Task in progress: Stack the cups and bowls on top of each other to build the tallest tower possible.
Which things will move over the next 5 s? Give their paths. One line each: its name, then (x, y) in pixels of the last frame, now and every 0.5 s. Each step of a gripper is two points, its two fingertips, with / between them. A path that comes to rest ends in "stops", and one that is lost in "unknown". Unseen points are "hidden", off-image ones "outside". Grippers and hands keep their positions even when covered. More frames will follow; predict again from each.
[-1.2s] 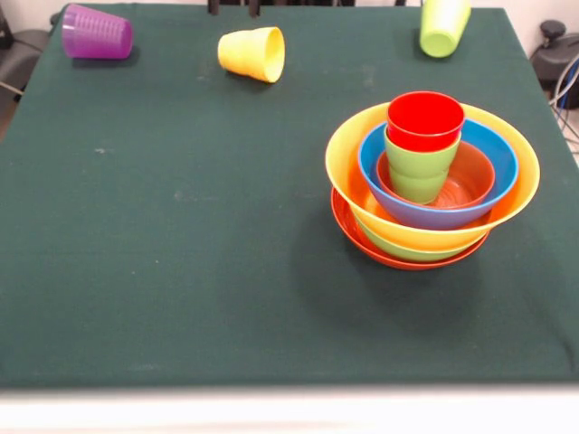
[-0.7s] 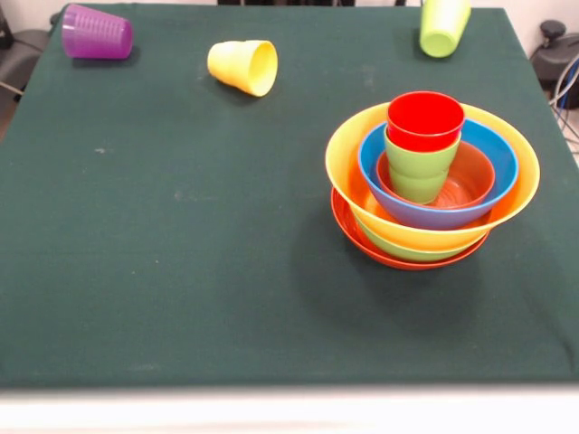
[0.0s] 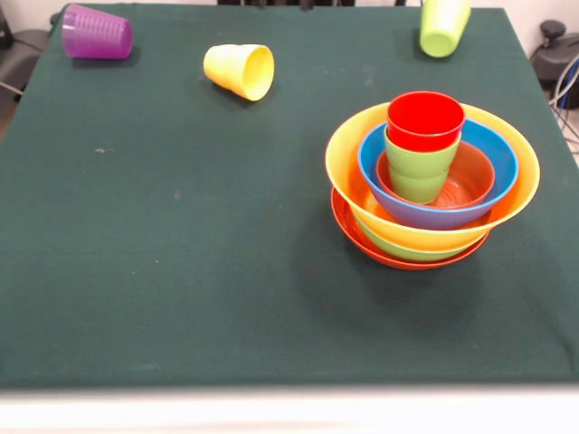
gripper: (305, 8)/(271, 6) (326, 45)/(290, 42) (266, 33)/(229, 22) (197, 0)/outside outside outside (212, 31)/outside (229, 100)/(197, 62) (241, 104)/(211, 66) (236, 78)/(206, 38) (244, 49)/(216, 9)

